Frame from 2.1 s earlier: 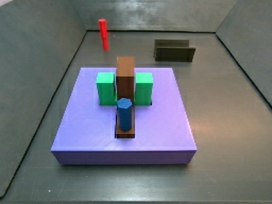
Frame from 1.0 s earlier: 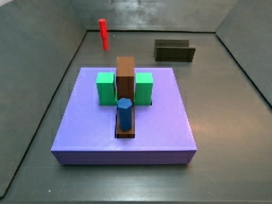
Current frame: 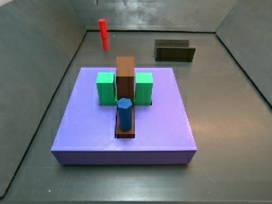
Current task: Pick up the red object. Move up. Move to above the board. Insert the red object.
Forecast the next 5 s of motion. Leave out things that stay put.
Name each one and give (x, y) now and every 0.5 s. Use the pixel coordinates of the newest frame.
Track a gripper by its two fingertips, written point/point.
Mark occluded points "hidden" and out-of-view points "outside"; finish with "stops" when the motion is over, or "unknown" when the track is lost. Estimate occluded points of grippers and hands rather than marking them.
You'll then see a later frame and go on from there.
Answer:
red peg: (104, 34) (104, 34) (104, 34) (104, 34) (104, 34) (103, 32) (102, 27) (102, 22) (98, 4) hidden hidden
gripper: (124, 4)/(97, 4) (115, 10)/(89, 9) (116, 21)/(91, 20) (114, 28)/(89, 26) (107, 28)/(96, 27) (108, 26)/(97, 25) (107, 24)/(96, 22) (108, 21)/(97, 20) outside outside outside

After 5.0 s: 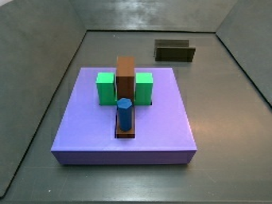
red peg: hidden hidden (129, 0) (132, 0) (131, 11) (125, 32) (123, 41) (125, 44) (132, 46) (134, 47) (132, 49)
gripper: outside outside outside outside outside (134, 22)/(115, 19) (133, 33)/(114, 30) (134, 37)/(116, 34) (143, 35)/(125, 33) (142, 39)/(124, 37) (143, 42)/(125, 40)

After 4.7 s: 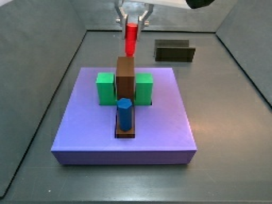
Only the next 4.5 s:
red peg: (130, 47) (133, 51) (132, 50) (128, 51) (125, 51) (126, 51) (127, 51) (128, 54) (129, 56) (129, 61)
gripper: (140, 39)/(122, 36) (143, 43)/(125, 41) (142, 42)/(124, 40) (137, 43)/(119, 40) (135, 43)/(117, 40) (136, 43)/(118, 40) (137, 43)/(119, 40) (137, 45)/(119, 43) (138, 48)/(121, 46) (138, 52)/(121, 50)

